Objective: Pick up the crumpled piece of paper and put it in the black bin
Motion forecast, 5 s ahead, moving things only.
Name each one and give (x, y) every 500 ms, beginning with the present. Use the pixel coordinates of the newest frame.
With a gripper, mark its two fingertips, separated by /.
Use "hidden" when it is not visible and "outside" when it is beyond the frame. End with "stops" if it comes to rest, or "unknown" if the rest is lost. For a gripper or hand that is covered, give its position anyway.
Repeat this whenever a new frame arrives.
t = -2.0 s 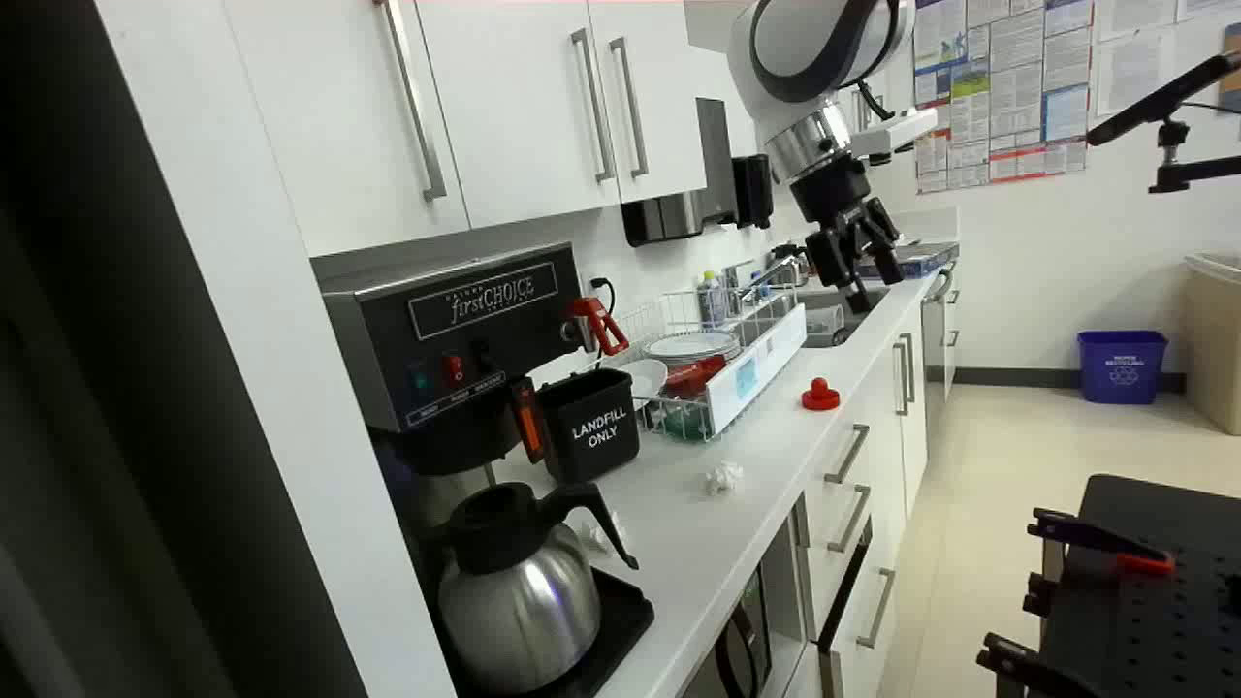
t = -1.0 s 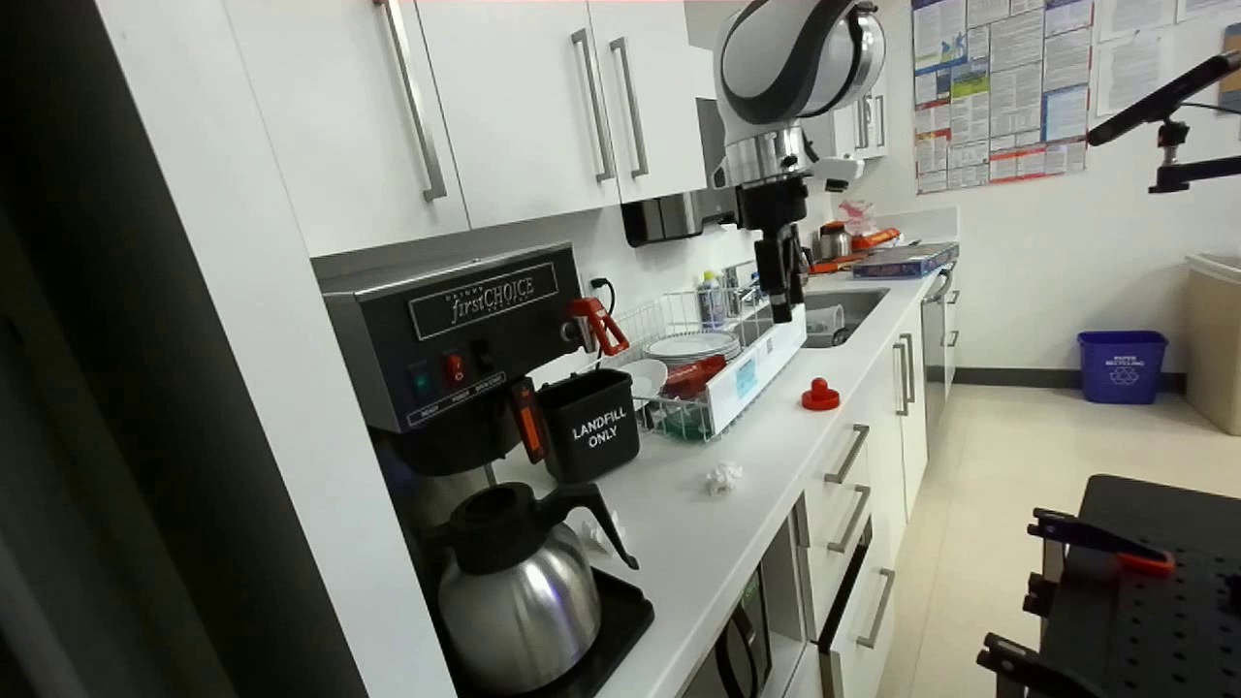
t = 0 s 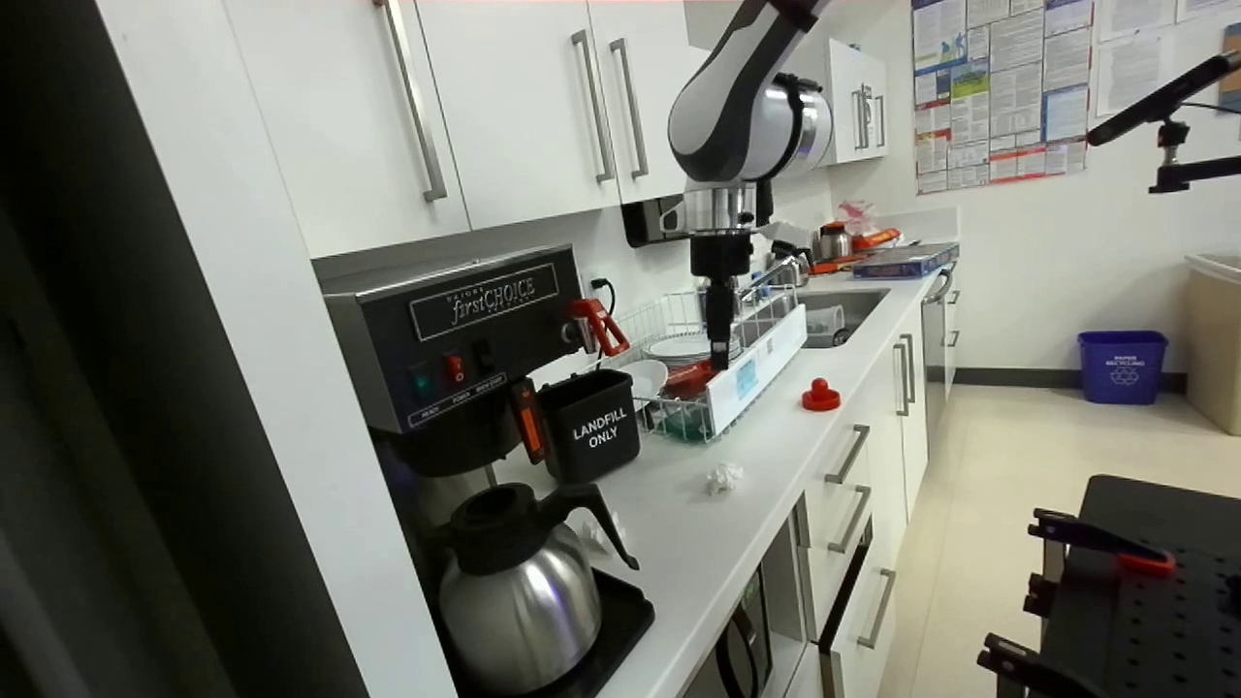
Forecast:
crumpled white paper: (603, 533) (603, 533) (603, 533) (603, 533) (603, 533) (603, 533) (603, 533) (603, 533) (593, 503) (577, 450) (575, 407)
gripper: (719, 352)/(718, 368) (660, 416)/(671, 434) (643, 433)/(654, 450) (617, 439)/(637, 464) (602, 462)/(627, 488) (601, 487)/(628, 510) (595, 511)/(624, 532) (600, 528)/(613, 538) (592, 512)/(594, 514) (575, 442)/(576, 446) (576, 405)/(575, 409)

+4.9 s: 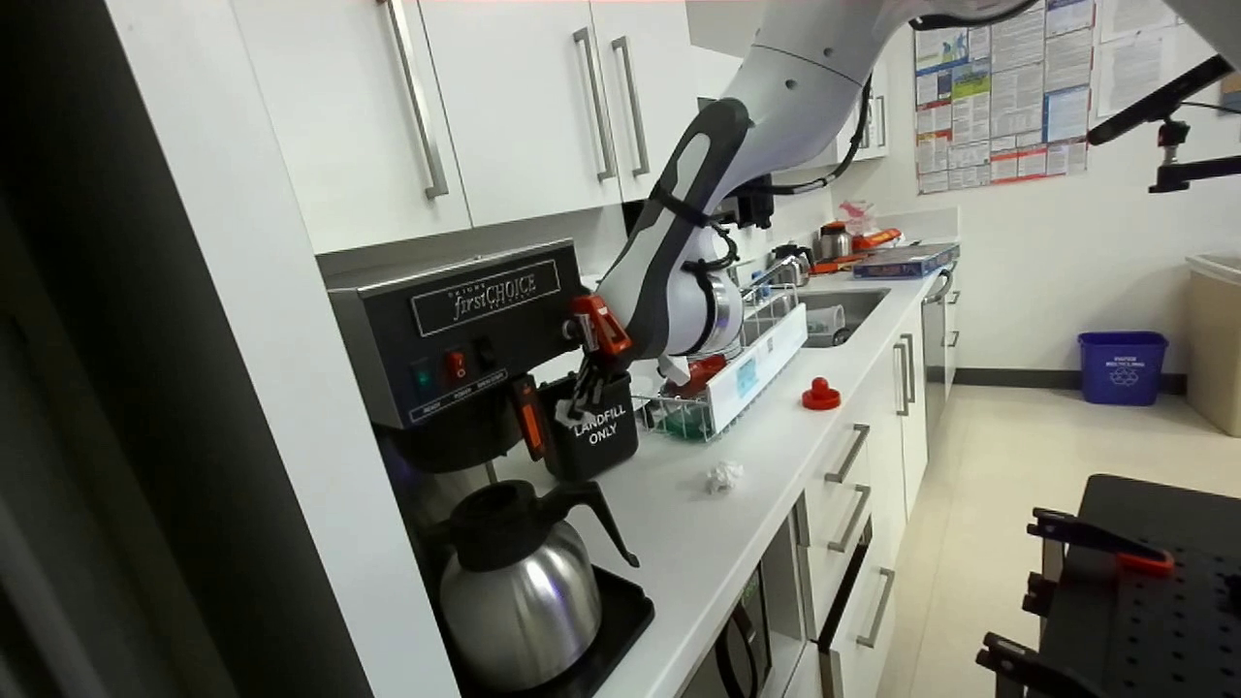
crumpled white paper: (574, 415) (582, 359) (584, 341) (594, 337) (591, 345) (585, 362) (580, 381) hidden hidden hidden hidden
gripper: (575, 411)/(574, 415) (587, 356)/(585, 359) (592, 347)/(590, 350) (609, 327)/(606, 329) (607, 343)/(604, 345) (587, 366)/(584, 367) (583, 373)/(573, 377) (587, 370)/(559, 382) (583, 363)/(550, 377) (576, 340)/(542, 354) (585, 328)/(551, 344)

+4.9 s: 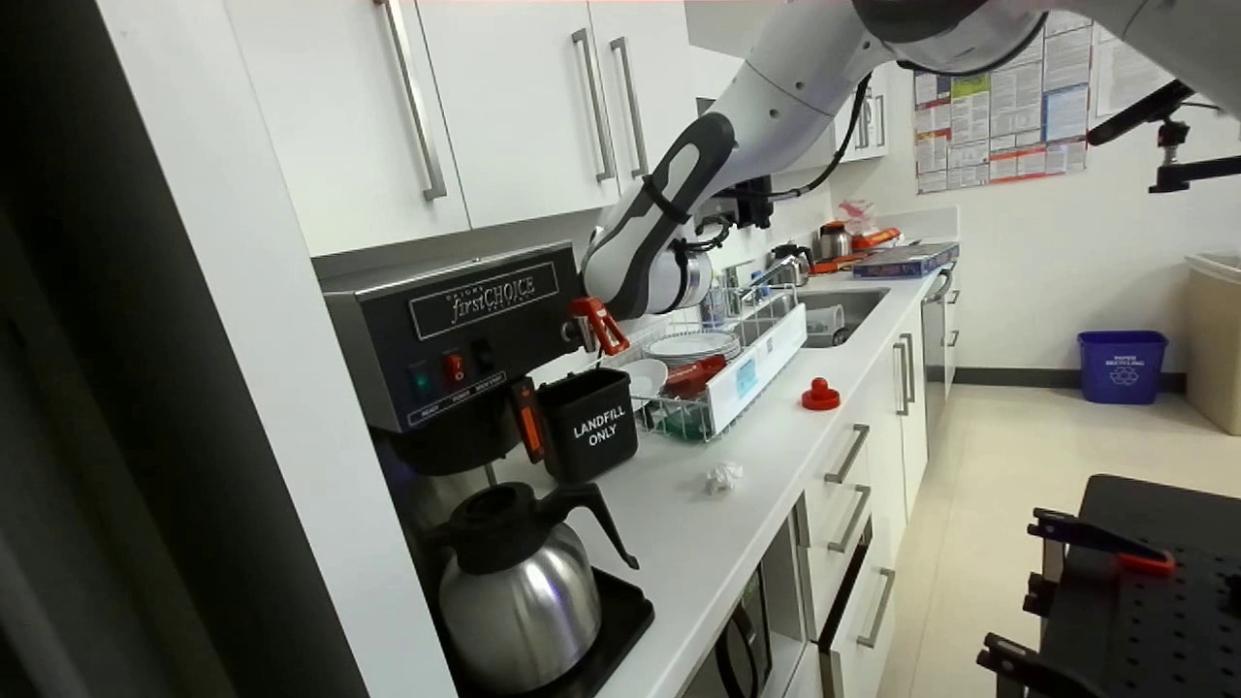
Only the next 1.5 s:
gripper: (580, 331)/(546, 346) (611, 319)/(577, 336) (649, 298)/(615, 312) (700, 288)/(666, 299)

